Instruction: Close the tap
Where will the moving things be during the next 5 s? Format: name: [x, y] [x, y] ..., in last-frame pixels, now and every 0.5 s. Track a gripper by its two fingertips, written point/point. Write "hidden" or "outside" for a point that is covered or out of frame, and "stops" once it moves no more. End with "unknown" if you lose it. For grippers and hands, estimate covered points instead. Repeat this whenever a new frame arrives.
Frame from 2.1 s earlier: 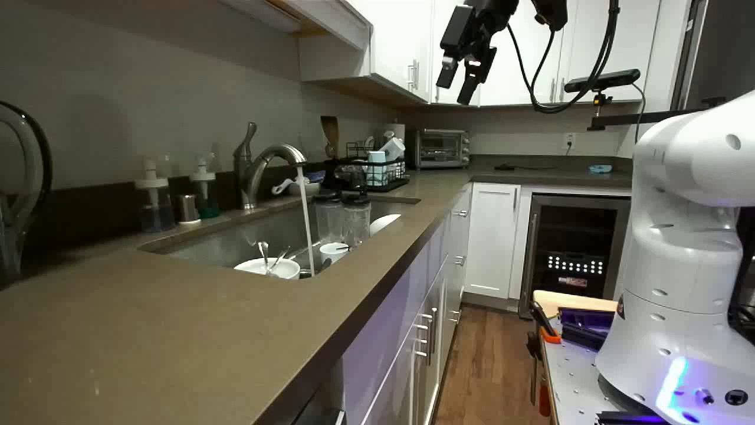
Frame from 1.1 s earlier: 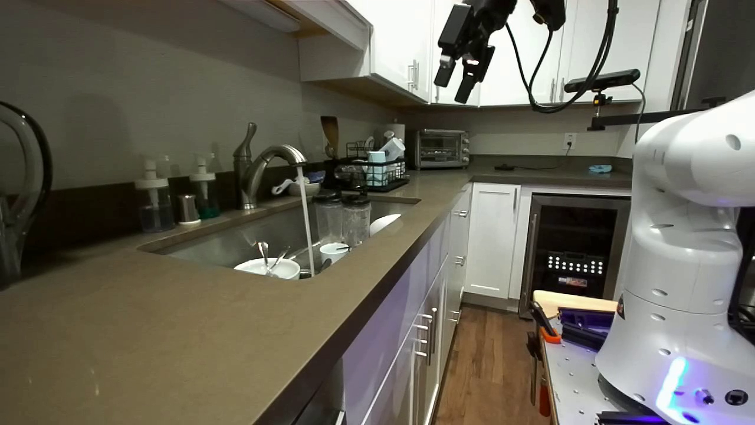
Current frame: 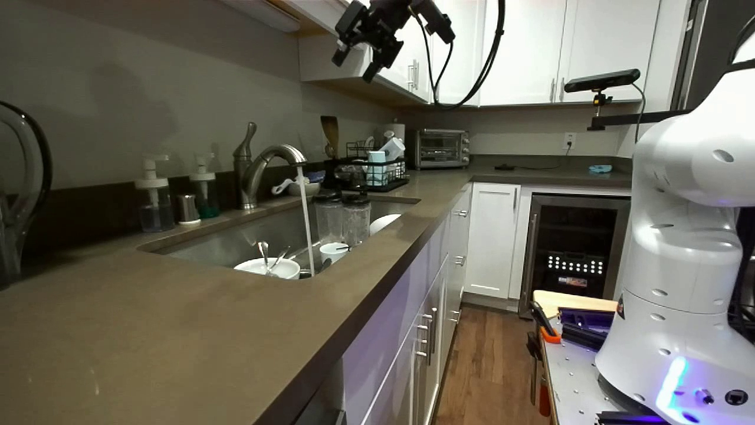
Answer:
gripper: [364, 81]/[336, 65] [338, 85]/[309, 72] [327, 94]/[298, 84] [318, 93]/[290, 84] [316, 94]/[287, 84] [305, 97]/[276, 86] [292, 92]/[262, 81] [269, 89]/[248, 82] [250, 95]/[245, 94] [243, 99]/[241, 98] [245, 107]/[244, 107]

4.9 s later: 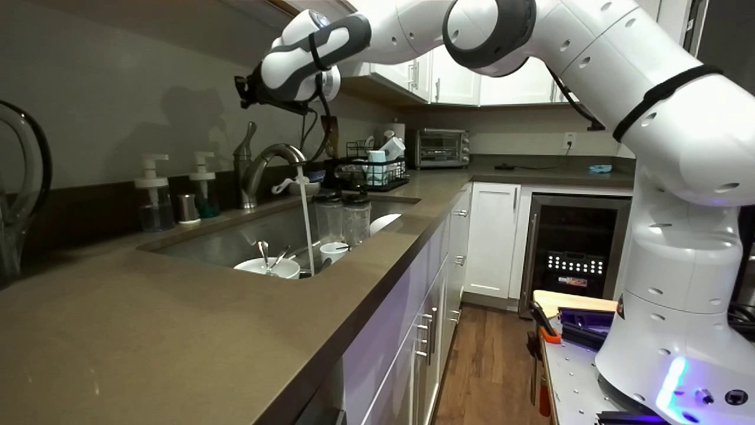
gripper: [244, 106]/[243, 106] [249, 111]/[248, 111] [245, 120]/[243, 119] [246, 126]/[244, 125] [249, 121]/[248, 121] [250, 125]/[248, 125] [252, 122]/[251, 122] [255, 124]/[254, 124] [254, 129]/[252, 129] [254, 128]/[253, 128] [266, 118]/[265, 118]

